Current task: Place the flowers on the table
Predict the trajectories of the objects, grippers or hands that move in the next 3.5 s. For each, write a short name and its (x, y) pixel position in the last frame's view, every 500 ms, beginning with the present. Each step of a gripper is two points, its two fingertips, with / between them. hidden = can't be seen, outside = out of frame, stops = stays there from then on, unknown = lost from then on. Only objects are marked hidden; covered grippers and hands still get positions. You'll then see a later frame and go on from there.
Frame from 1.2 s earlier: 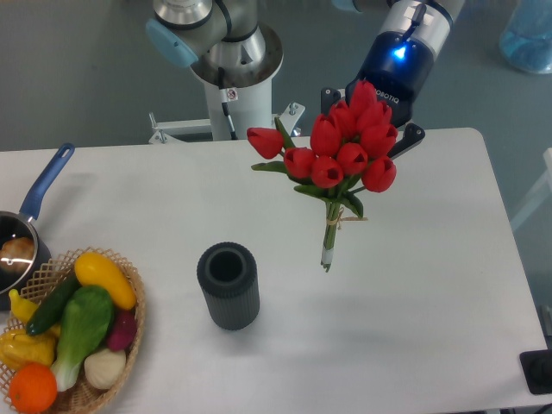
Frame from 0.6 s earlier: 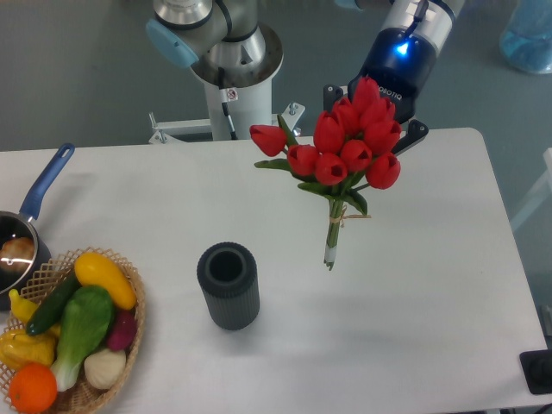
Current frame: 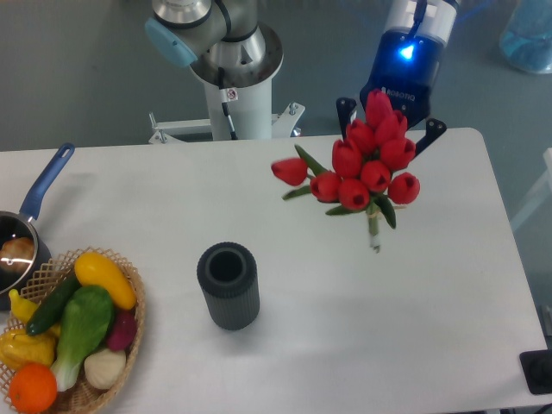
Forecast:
red tulip bouquet: (361, 168) (357, 214) (352, 243) (349, 267) (357, 278) (361, 279) (363, 279) (365, 284)
gripper: (381, 189)/(361, 184) (385, 218)/(367, 215) (359, 247)/(342, 243) (366, 259)/(351, 253) (375, 269)/(361, 264) (380, 273)/(366, 268) (378, 275)/(363, 268) (398, 280)/(353, 263)

